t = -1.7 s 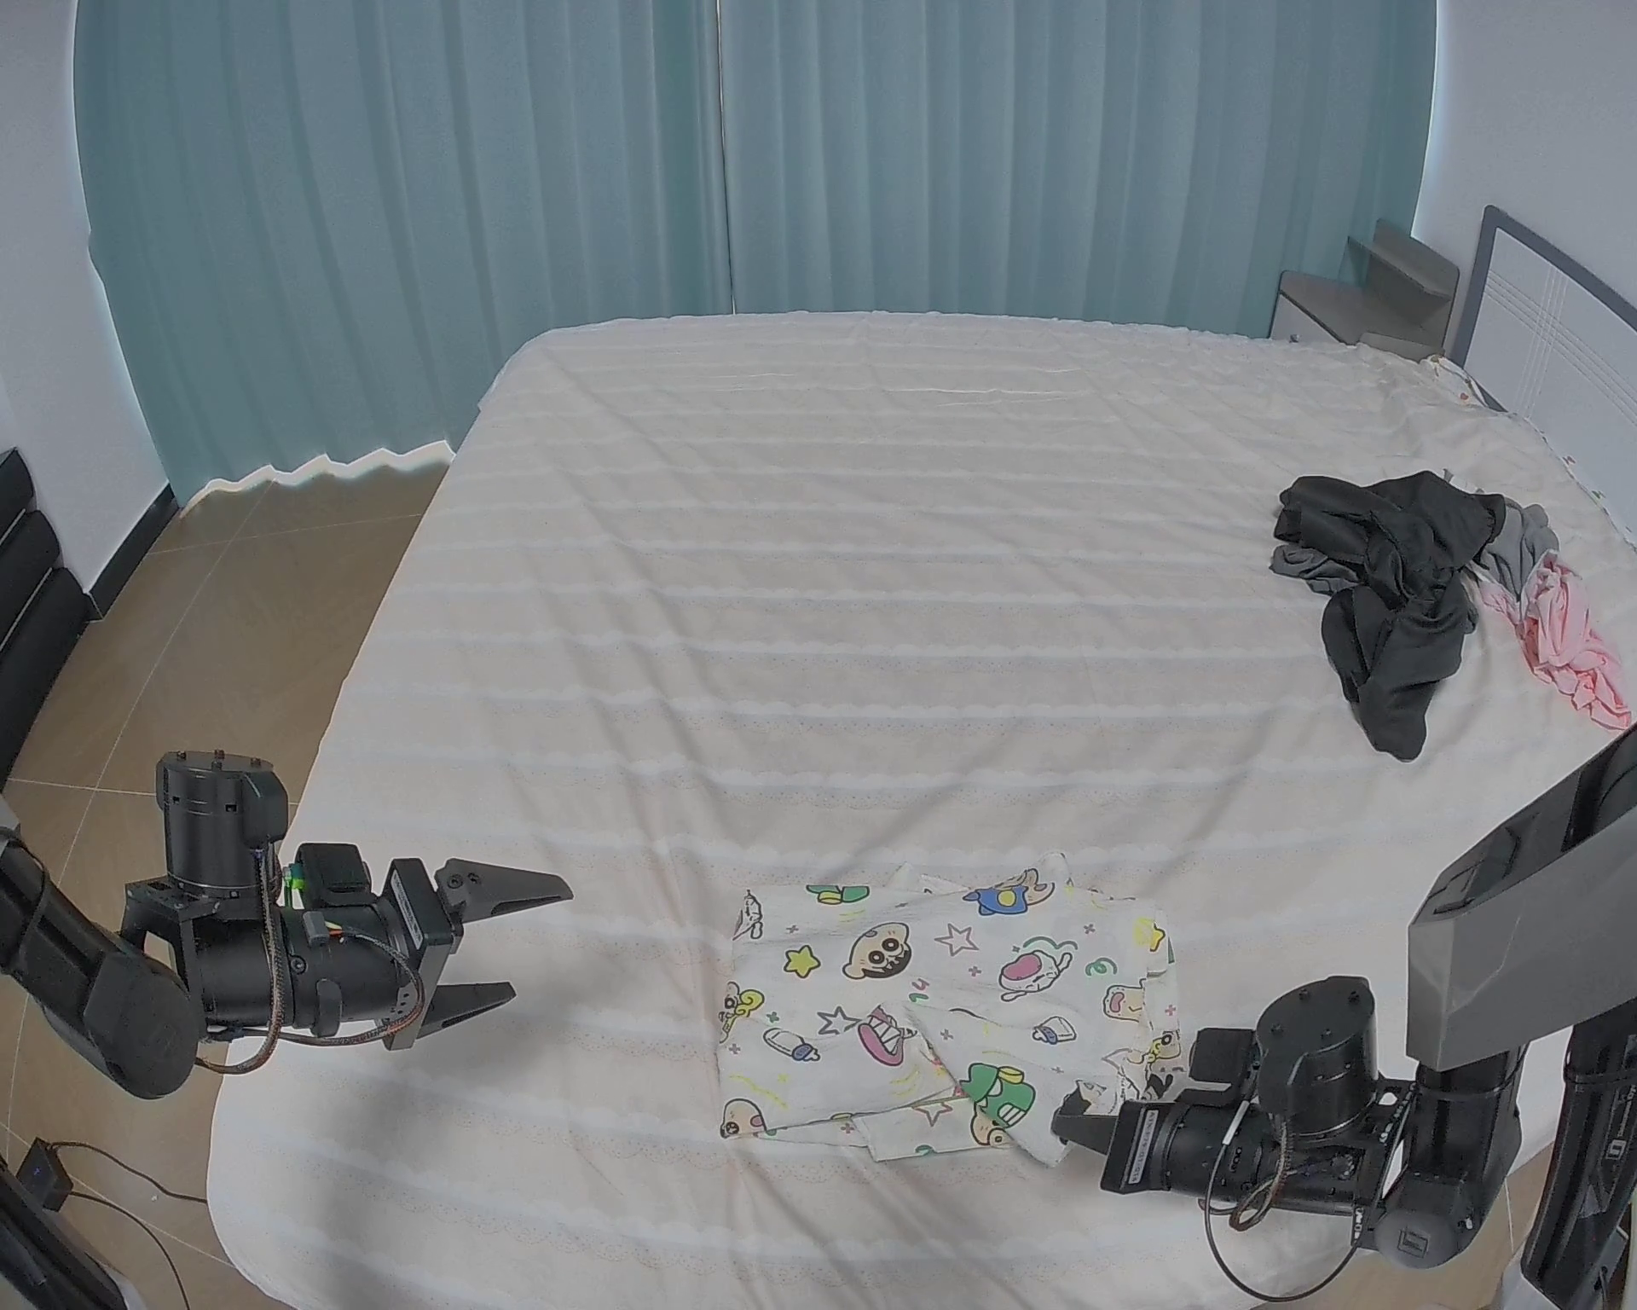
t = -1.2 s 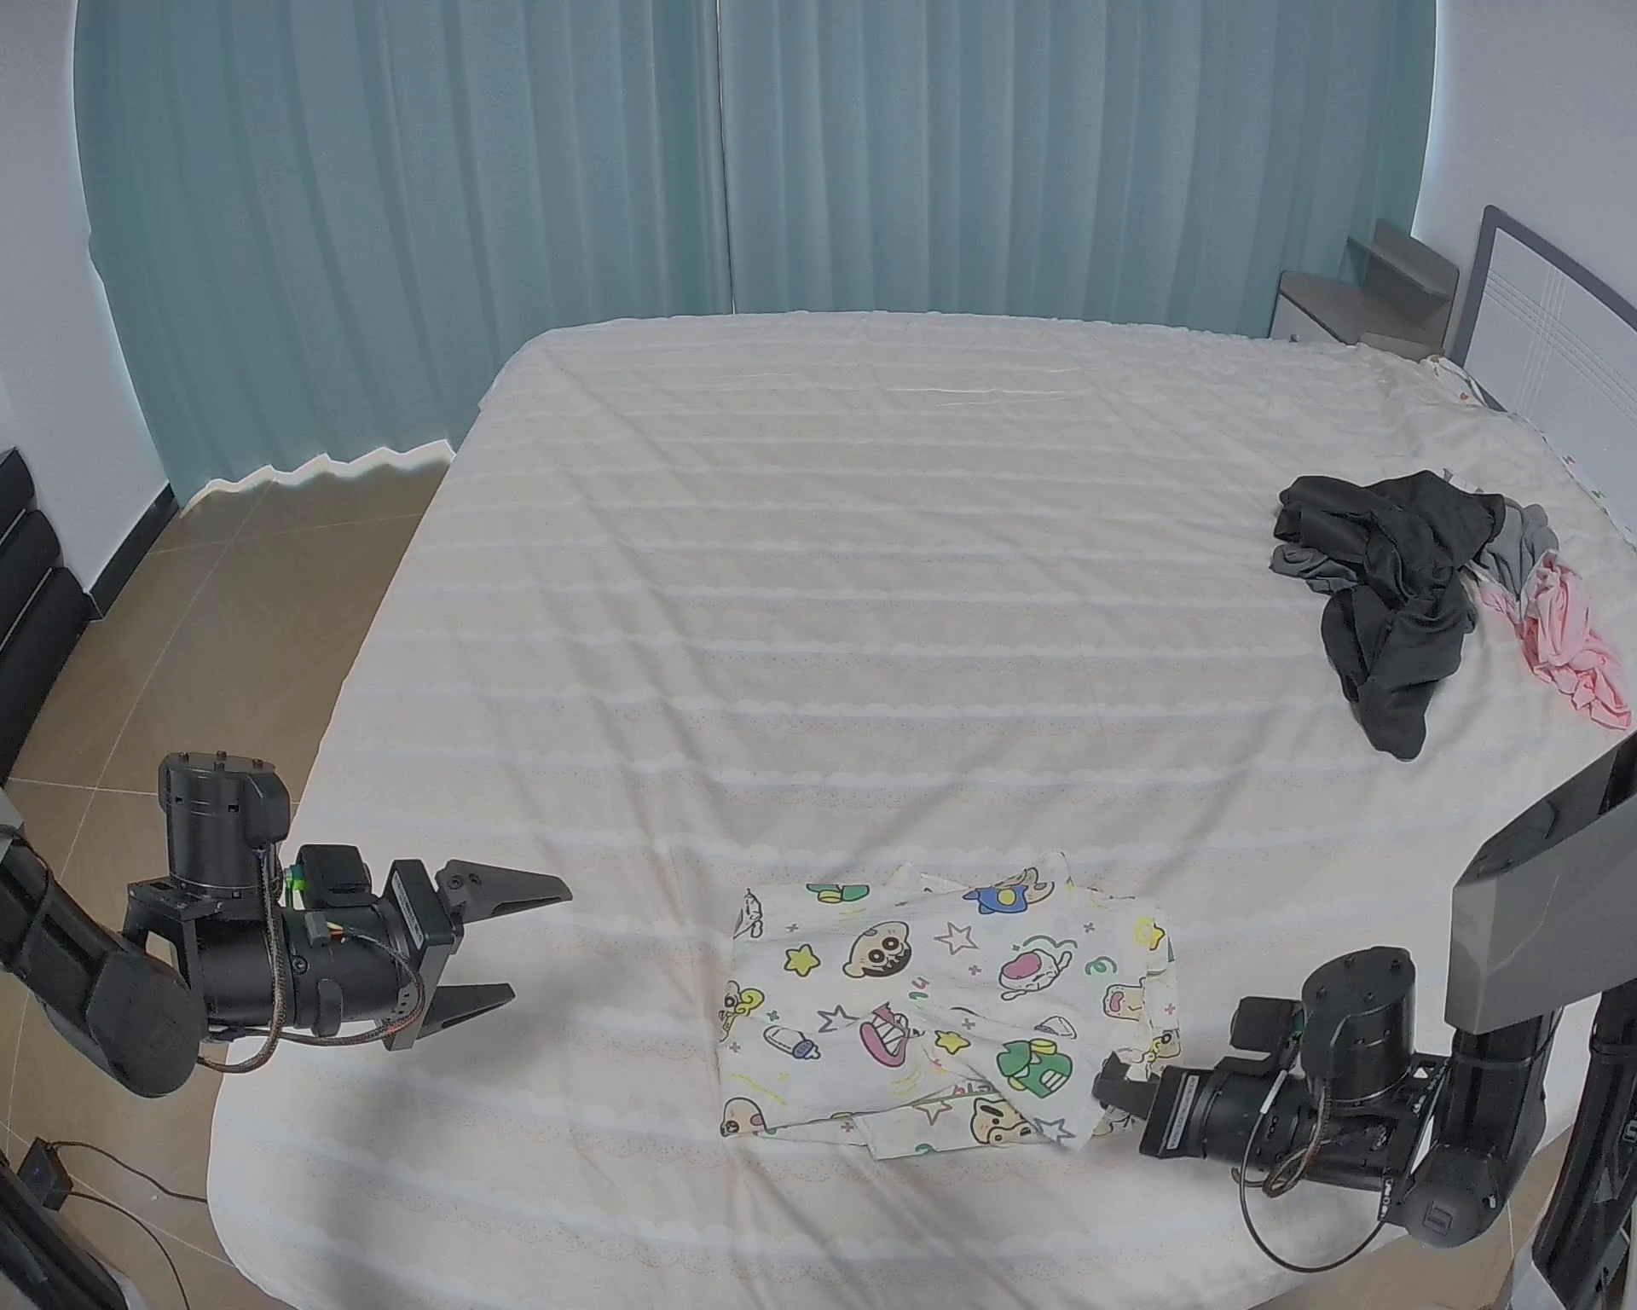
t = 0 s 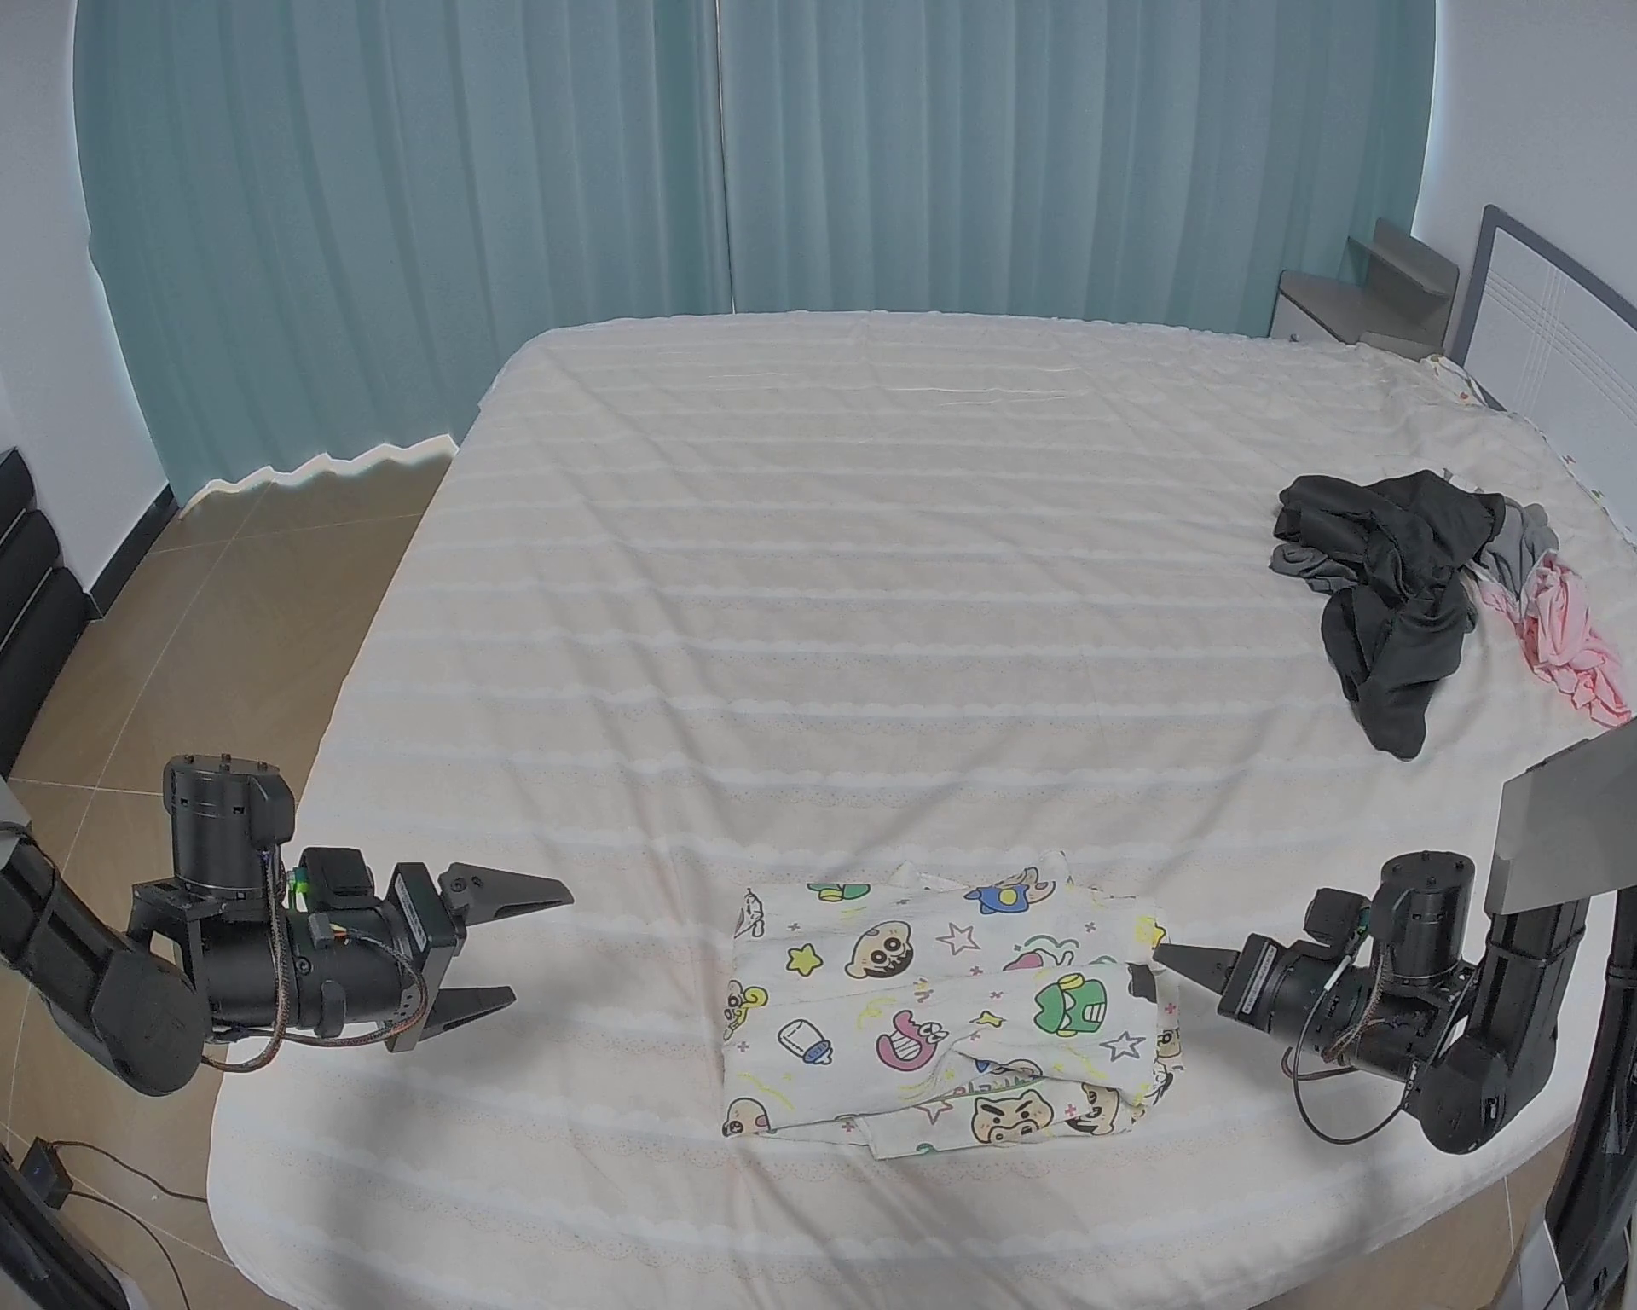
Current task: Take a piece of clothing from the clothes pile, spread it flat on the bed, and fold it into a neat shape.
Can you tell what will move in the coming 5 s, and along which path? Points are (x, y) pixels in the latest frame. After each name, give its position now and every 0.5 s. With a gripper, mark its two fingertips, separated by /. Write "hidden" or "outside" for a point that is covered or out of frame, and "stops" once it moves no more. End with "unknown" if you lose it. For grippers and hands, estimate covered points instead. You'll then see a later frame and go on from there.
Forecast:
right gripper: (1154, 952)/(1164, 962) (1085, 1031)/(1123, 1041) (1074, 1069)/(1100, 1080) (1111, 1074)/(1132, 1082) (1148, 1078)/(1165, 1085) (1184, 1082)/(1197, 1087) (1151, 970)/(1186, 996) (1115, 885)/(1170, 931) (1091, 856)/(1156, 915) (1090, 855)/(1156, 913) (1124, 853)/(1152, 879)

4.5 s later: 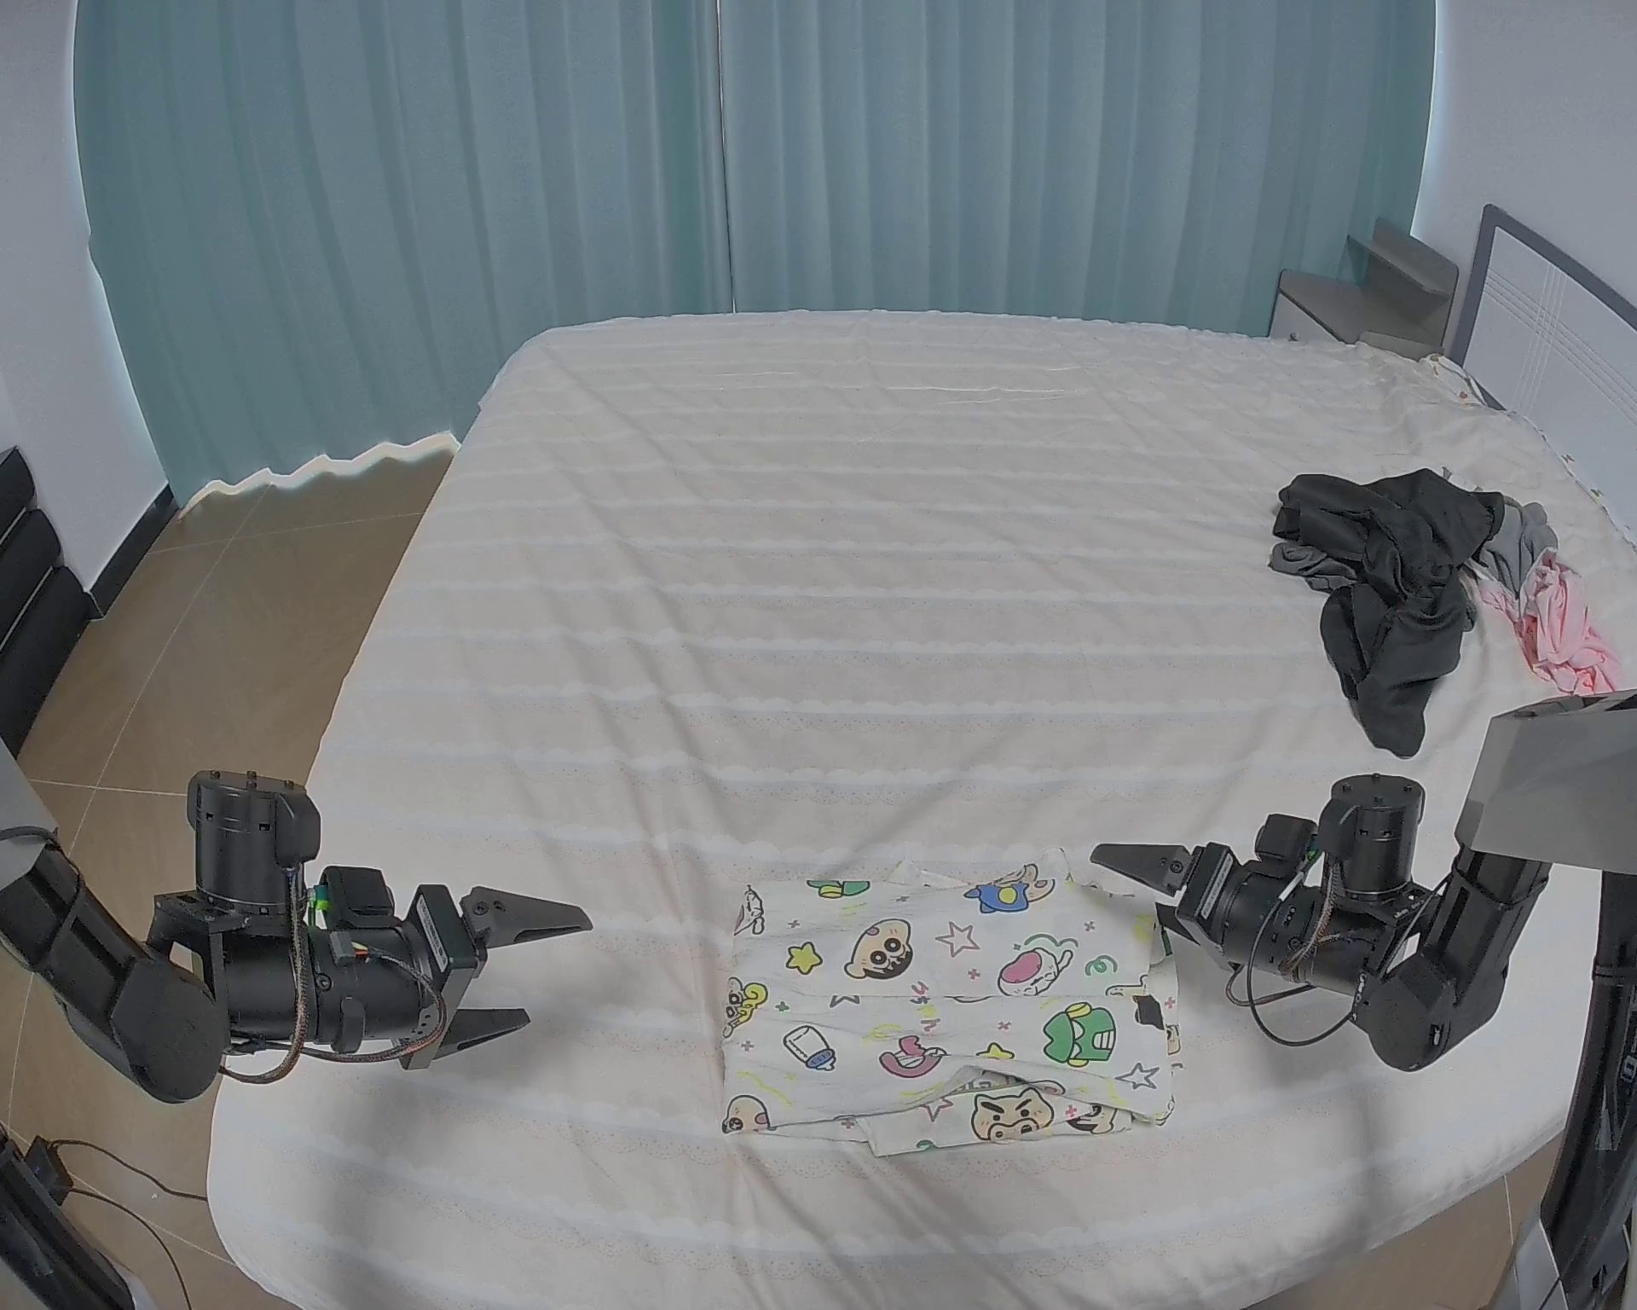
left gripper: (591, 924)/(529, 1016) (591, 924)/(529, 1016) (591, 924)/(529, 1016) (591, 921)/(529, 1013) (648, 895)/(566, 968) (772, 947)/(713, 973) (833, 985)/(782, 998) (851, 980)/(807, 995) (862, 967)/(827, 985) (836, 997)/(825, 1007) (831, 993)/(826, 1001)
right gripper: (1090, 855)/(1156, 913) (1124, 853)/(1152, 879) (1144, 847)/(1153, 859) (1144, 846)/(1164, 867) (1131, 897)/(1177, 927) (1097, 961)/(1150, 983) (1108, 974)/(1156, 995) (1087, 987)/(1126, 1004) (1055, 1002)/(1085, 1014) stops

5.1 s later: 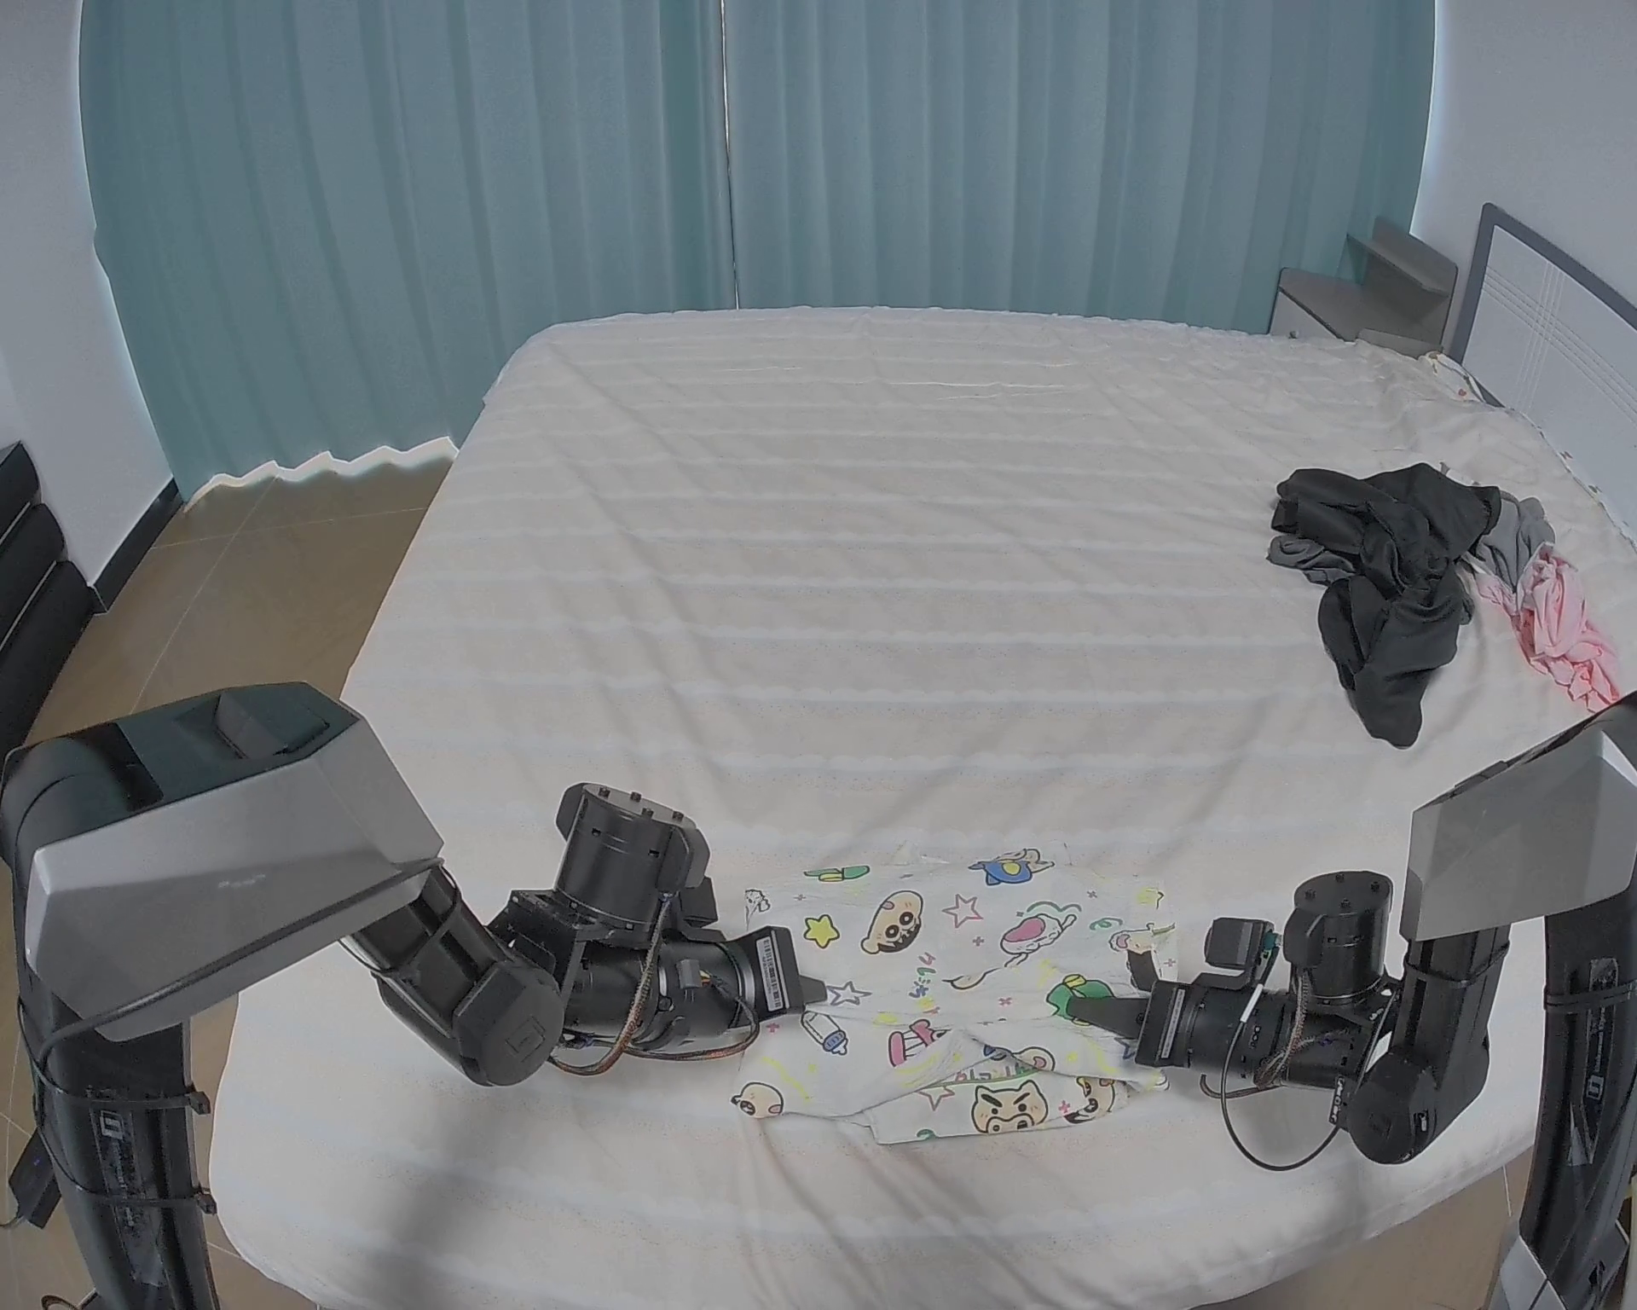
white cartoon-print shirt: (952, 995) (949, 1000) (979, 1003) (977, 1028) (962, 1052) stops
left gripper: (831, 990)/(826, 998) (842, 982)/(836, 990) (869, 976)/(864, 986) (858, 1016)/(853, 1024) (838, 1063)/(833, 1071) (858, 1082)/(827, 1088) (822, 1138)/(796, 1129) (732, 1053)/(690, 1062) (633, 929)/(568, 966) (535, 806)/(445, 870) (219, 819)/(149, 899)
right gripper: (1069, 1006)/(1077, 1013) (1079, 988)/(1087, 995) (1114, 975)/(1121, 982) (1112, 1019)/(1120, 1027) (1094, 1072)/(1103, 1080) (1069, 1103)/(1100, 1104) (1076, 1134)/(1116, 1126) (1142, 1061)/(1196, 1050) (1221, 962)/(1291, 948) (1299, 862)/(1386, 847) (1400, 966)/(1483, 936)

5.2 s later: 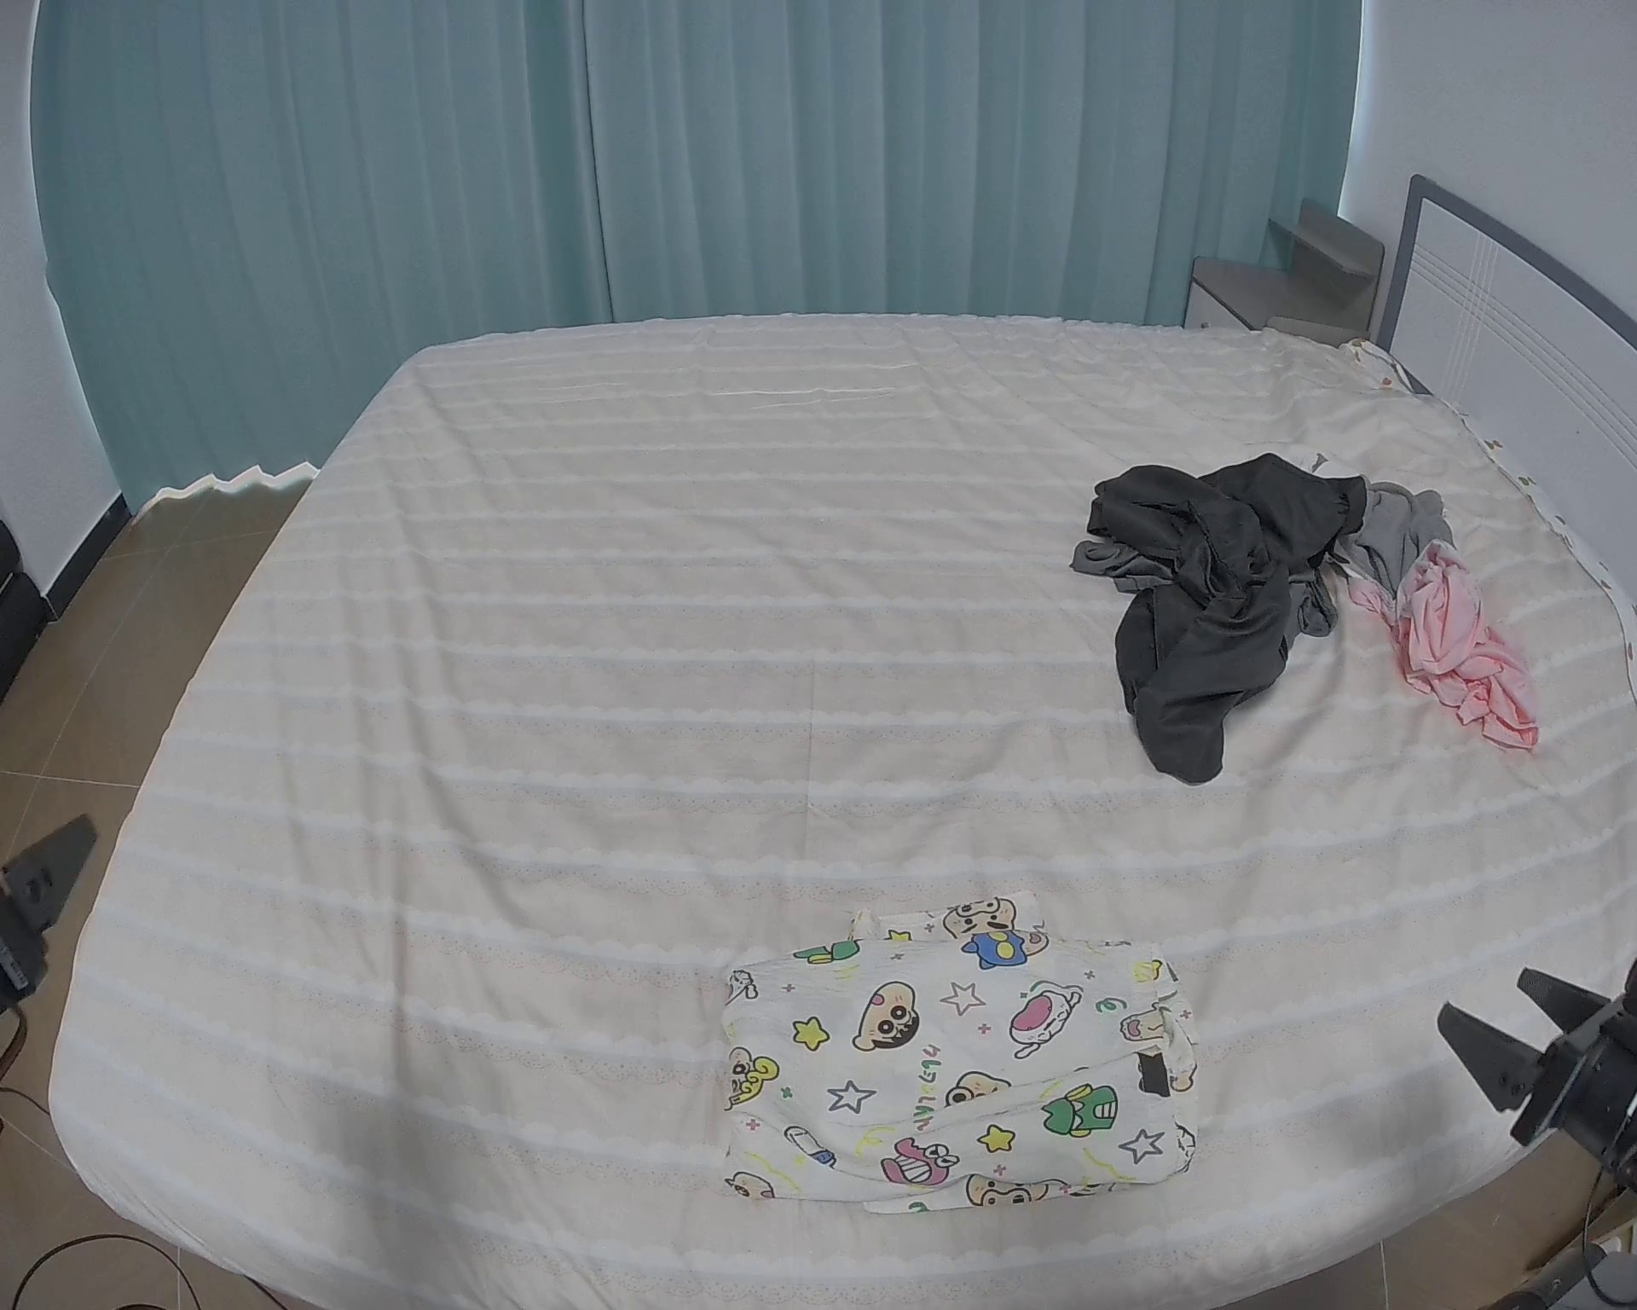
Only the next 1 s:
left gripper: (92, 824)/(31, 911) outside (200, 1151)/(79, 1093)
right gripper: (1440, 1008)/(1522, 972) (1486, 1134)/(1580, 1045) (1501, 1149)/(1604, 1049)

